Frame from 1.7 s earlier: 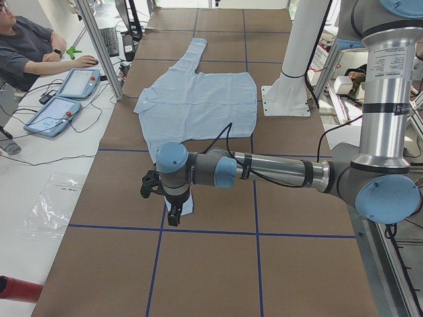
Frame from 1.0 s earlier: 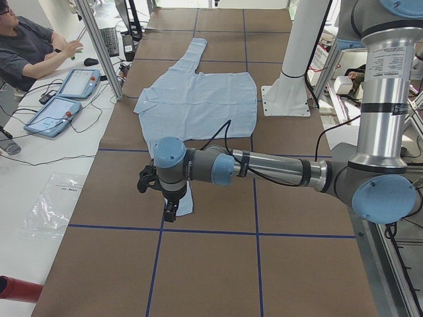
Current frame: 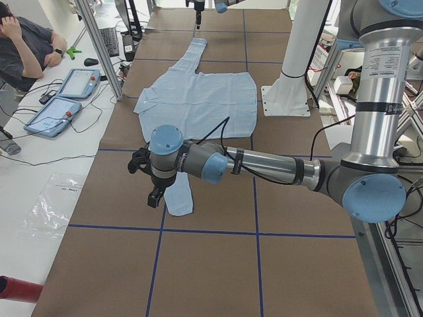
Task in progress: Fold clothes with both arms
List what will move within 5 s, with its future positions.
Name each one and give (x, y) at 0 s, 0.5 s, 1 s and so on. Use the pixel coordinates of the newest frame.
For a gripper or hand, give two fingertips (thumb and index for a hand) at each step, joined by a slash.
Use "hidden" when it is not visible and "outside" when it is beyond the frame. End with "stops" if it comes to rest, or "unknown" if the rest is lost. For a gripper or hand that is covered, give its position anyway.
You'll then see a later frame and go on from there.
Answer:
hand on the left: (3, 23)/(7, 17) (2, 24)/(4, 17) (1, 24)/(2, 17) (0, 25)/(1, 18) (1, 25)/(1, 19) (0, 24)/(0, 18) (14, 24)/(16, 21) (43, 25)/(49, 27) (50, 35)/(56, 38) (51, 46)/(57, 50) (52, 48)/(58, 52)
robot's left gripper: (156, 204)/(168, 184) (156, 204)/(168, 184) (155, 203)/(168, 183) (154, 203)/(167, 183) (154, 202)/(166, 182) (154, 202)/(166, 182) (154, 202)/(166, 183) (155, 204)/(168, 184) (157, 207)/(169, 187) (157, 208)/(168, 188) (154, 214)/(166, 193)
robot's right gripper: (199, 29)/(198, 24) (201, 40)/(201, 35) (203, 41)/(202, 36) (203, 42)/(203, 38) (203, 41)/(203, 41) (198, 35)/(198, 35) (186, 33)/(186, 33) (183, 51)/(183, 51) (181, 78)/(181, 78) (183, 105)/(183, 105) (184, 113)/(182, 108)

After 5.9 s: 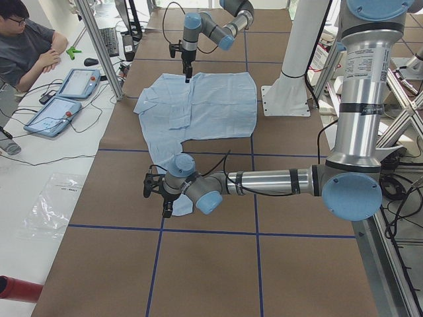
light blue shirt: (192, 117) (192, 117) (192, 117) (192, 117) (192, 116) (192, 113) (192, 110) (194, 108) stops
hand on the right: (46, 65)/(44, 72) (46, 65)/(44, 72) (46, 65)/(44, 72) (46, 65)/(44, 72) (46, 65)/(44, 72) (46, 65)/(44, 72) (47, 64)/(46, 71) (49, 57)/(49, 64) (50, 50)/(52, 57) (50, 45)/(53, 53) (50, 45)/(53, 52)
robot's left gripper: (165, 214)/(167, 194) (172, 217)/(173, 199) (174, 218)/(175, 205) (175, 212)/(175, 209) (175, 198)/(175, 198) (167, 158)/(167, 158) (161, 116)/(161, 116) (165, 80)/(165, 80) (176, 63)/(176, 63) (176, 68)/(176, 68) (188, 77)/(186, 74)
robot's right gripper: (188, 82)/(185, 73) (190, 69)/(187, 61) (190, 68)/(188, 61) (191, 68)/(188, 60) (190, 64)/(187, 56) (190, 50)/(187, 43) (190, 37)/(187, 30) (191, 31)/(188, 24) stops

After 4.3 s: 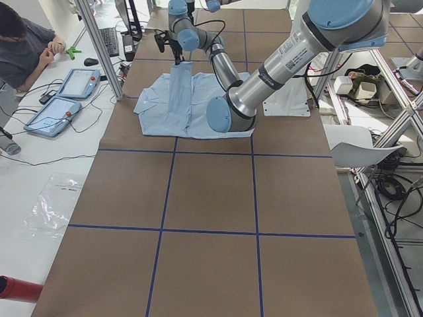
robot's left gripper: (178, 65)/(177, 65) (182, 74)/(182, 74) (192, 78)/(188, 69) (196, 88)/(192, 76) (204, 99)/(203, 86) (209, 105)/(208, 93) stops
robot's right gripper: (192, 31)/(189, 24) (192, 32)/(189, 25) (191, 32)/(189, 26) (195, 38)/(193, 32) (209, 55)/(208, 49) (234, 70)/(232, 63) (244, 74)/(243, 66) (246, 74)/(245, 68) (248, 74)/(247, 70) stops

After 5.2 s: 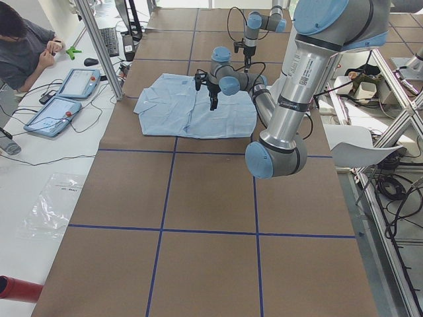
robot's left gripper: (212, 110)/(211, 97) (229, 123)/(227, 110) (246, 133)/(241, 121) (247, 138)/(243, 127) (249, 139)/(246, 130) (249, 137)/(247, 132) (249, 137)/(247, 132) (248, 134)/(247, 131) (249, 128)/(249, 128) (243, 126)/(243, 126) (238, 125)/(238, 125)
robot's right gripper: (246, 72)/(246, 72) (244, 72)/(244, 72) (243, 73)/(243, 72) (243, 73)/(243, 73) (242, 72)/(242, 72) (241, 71)/(241, 71) (240, 71)/(240, 71) (240, 71)/(240, 71) (238, 69)/(238, 69) (235, 64)/(235, 64) (233, 63)/(233, 63)

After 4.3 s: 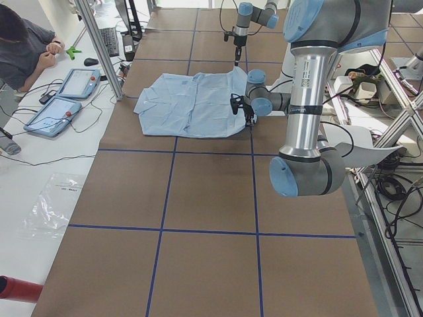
light blue shirt: (194, 105) (191, 105) (188, 105) (185, 105) (179, 103) (176, 103) (173, 104) (171, 104) stops
robot's left gripper: (247, 126)/(247, 126) (240, 126)/(240, 126) (235, 123)/(235, 122) (219, 112)/(219, 112) (198, 105)/(198, 105) (174, 108)/(174, 108) (154, 117)/(154, 116) (150, 121)/(150, 121) (150, 124)/(150, 116) (151, 120)/(151, 108) (154, 116)/(154, 103)
robot's right gripper: (236, 66)/(236, 66) (234, 63)/(234, 63) (230, 60)/(230, 60) (218, 54)/(218, 54) (198, 52)/(198, 52) (179, 54)/(179, 53) (170, 56)/(170, 56) (169, 60)/(169, 60) (170, 64)/(171, 61) (182, 71)/(183, 66) (194, 73)/(195, 68)

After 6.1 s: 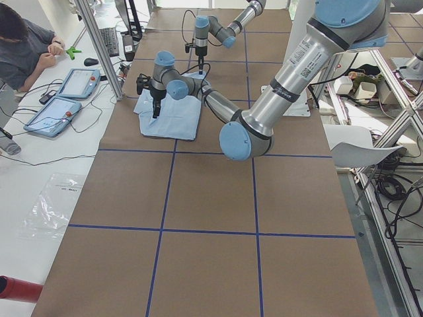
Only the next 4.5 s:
light blue shirt: (170, 107) (178, 99) (200, 87) (226, 77) (230, 77) stops
robot's left gripper: (155, 118)/(155, 105) (156, 117)/(156, 104) (158, 115)/(158, 101) (164, 112)/(163, 99) (170, 111)/(170, 97) (201, 107)/(199, 95) (228, 108)/(222, 97) (228, 109)/(223, 99) (226, 109)/(222, 100) (224, 104)/(224, 103)
robot's right gripper: (201, 74)/(201, 74) (211, 65)/(211, 65) (236, 51)/(236, 51) (264, 50)/(264, 50) (274, 55)/(272, 52) (261, 59)/(258, 53) (249, 55)/(247, 50) (247, 54)/(245, 49) stops

